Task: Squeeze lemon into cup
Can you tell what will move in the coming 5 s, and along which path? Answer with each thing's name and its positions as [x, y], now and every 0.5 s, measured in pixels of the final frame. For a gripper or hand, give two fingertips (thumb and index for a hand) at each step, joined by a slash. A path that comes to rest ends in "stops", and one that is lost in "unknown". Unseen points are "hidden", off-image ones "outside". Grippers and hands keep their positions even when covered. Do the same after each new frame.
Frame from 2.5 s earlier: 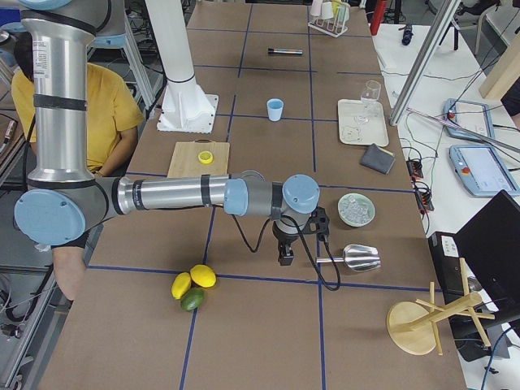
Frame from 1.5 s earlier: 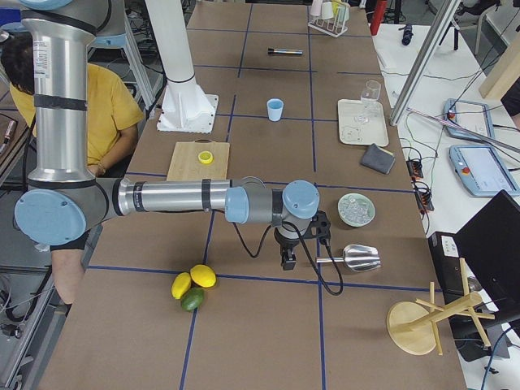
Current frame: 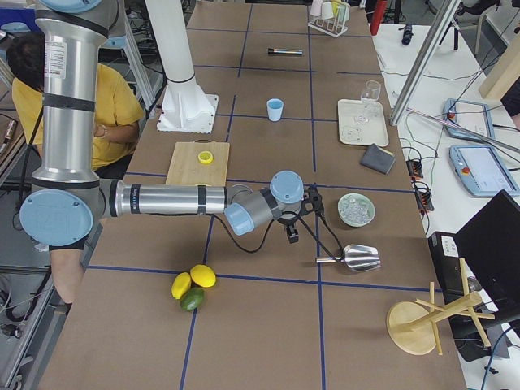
hand on the right: [88, 126]/[84, 132] [55, 98]/[49, 93] [61, 105]/[56, 102] [70, 114]/[66, 116] [80, 124]/[76, 130] [79, 122]/[76, 129] [78, 119]/[76, 125] stops
robot's right gripper: [284, 215]/[292, 239] [274, 180]/[274, 203] [248, 154]/[245, 174] [226, 147]/[223, 165] [212, 146]/[209, 163] [211, 149]/[208, 166] [210, 149]/[207, 166] stops

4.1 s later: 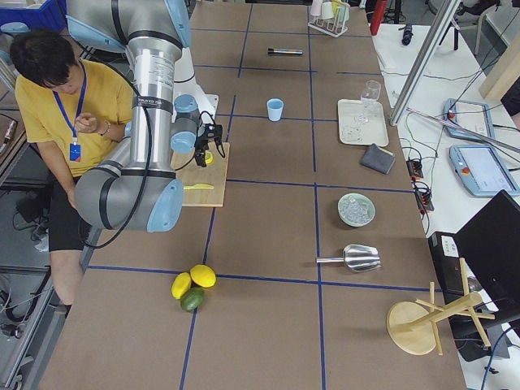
yellow lemon slice: [206, 156] [206, 156] [206, 156] [206, 155] [208, 154] [211, 151] [218, 145] [236, 128] [260, 107] [274, 99] [280, 98]
hand on the left: [82, 203]/[79, 210] [82, 203]/[79, 209] [82, 202]/[79, 209] [79, 184]/[79, 190] [72, 151]/[78, 155] [68, 127]/[77, 131] stops
robot's right gripper: [207, 150]/[204, 166] [206, 150]/[204, 165] [206, 151]/[204, 165] [206, 153]/[205, 164] [207, 152]/[206, 162] [209, 150]/[207, 160] [216, 145]/[215, 153] [236, 126]/[234, 134] [259, 106]/[257, 113] [279, 96]/[276, 103] [279, 98]/[276, 106]

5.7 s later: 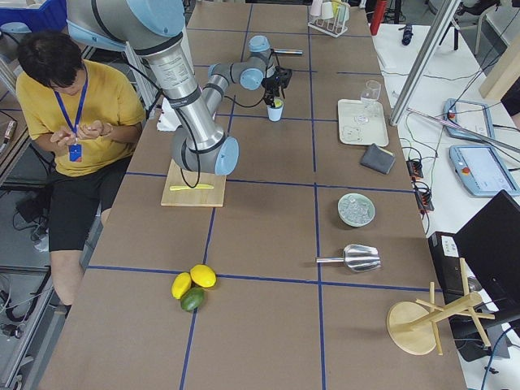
steel muddler with black tip: [285, 52] [285, 52] [285, 52] [285, 52] [285, 52] [285, 52] [286, 52] [286, 52] [290, 52] [295, 55] [292, 64]
hand on the left: [65, 130]/[75, 136] [71, 163]/[78, 169] [77, 196]/[81, 202] [80, 203]/[83, 209] [83, 203]/[85, 209] [84, 203]/[87, 209] [84, 202]/[87, 208] [84, 201]/[87, 207] [86, 202]/[88, 209] [88, 203]/[91, 214] [88, 202]/[93, 212]
hand on the right: [88, 125]/[80, 130] [88, 156]/[82, 164] [88, 188]/[85, 198] [91, 196]/[90, 206] [95, 199]/[95, 209] [97, 200]/[97, 211] [95, 200]/[95, 211] [93, 199]/[93, 210] [91, 200]/[91, 211] stops
robot's left gripper: outside outside [298, 13]/[294, 18] [291, 35]/[289, 40] [290, 43]/[289, 49] [291, 50]/[290, 57] [290, 53]/[289, 58] [291, 54]/[290, 56] [296, 50]/[295, 52] [304, 55]/[301, 56] [298, 55]/[295, 56]
robot's right gripper: [277, 98]/[273, 107] [277, 95]/[273, 106] [282, 98]/[277, 110] [285, 107]/[278, 124] [285, 122]/[280, 139] [285, 124]/[280, 141] [285, 124]/[280, 140] [285, 125]/[280, 142] [285, 125]/[280, 142] [288, 129]/[283, 146] [291, 136]/[286, 153]

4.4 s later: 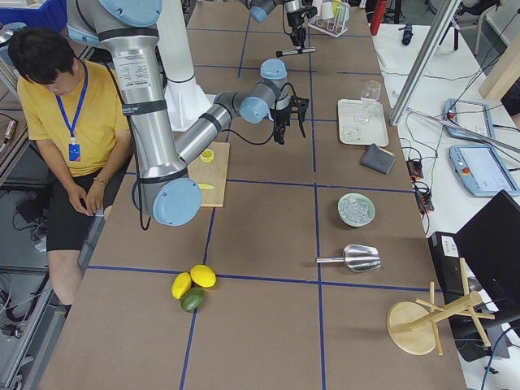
steel muddler with black tip: [296, 52] [293, 61] [290, 70] [292, 74] hidden hidden hidden hidden [295, 69] [302, 69] [308, 70]
robot's left gripper: [303, 53]/[301, 55] [300, 53]/[297, 54] [295, 68]/[292, 70] [298, 71]/[295, 73] [293, 81]/[290, 83] [289, 89]/[286, 91] [288, 92]/[285, 95] [287, 92]/[284, 95] [291, 77]/[287, 80] [308, 64]/[305, 67] [318, 67]/[315, 70]
robot's right gripper: [287, 127]/[282, 144] [291, 134]/[286, 151] [291, 139]/[287, 157] [291, 139]/[286, 157] [289, 143]/[285, 162] stops

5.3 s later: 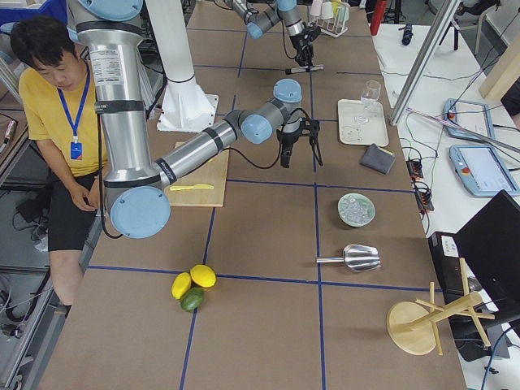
steel muddler with black tip: [305, 69] [296, 59] [288, 48] stops
robot's left gripper: [310, 68]/[308, 71] [305, 52]/[304, 54] [292, 47]/[292, 49] [291, 48]/[290, 50] [291, 48]/[291, 51] [291, 48]/[291, 51] [293, 46]/[292, 51] [304, 19]/[302, 24] outside outside outside
robot's right gripper: [289, 149]/[286, 167] [290, 163]/[287, 182] [291, 175]/[290, 196] [292, 176]/[290, 197] [291, 175]/[290, 196] [291, 175]/[290, 196] [292, 174]/[290, 196] [295, 186]/[296, 208] [295, 211]/[297, 236] [283, 225]/[284, 252] [281, 225]/[282, 252]

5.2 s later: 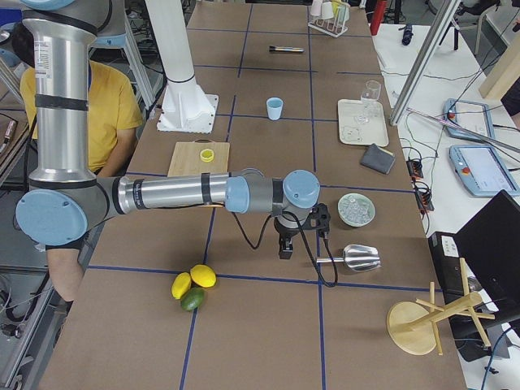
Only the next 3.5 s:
robot's right gripper: [281, 225]/[282, 252] [280, 227]/[281, 254] [280, 227]/[280, 254] [280, 227]/[280, 254] [280, 232]/[280, 259] [278, 234]/[279, 261] [277, 238]/[278, 266] [279, 240]/[279, 268]

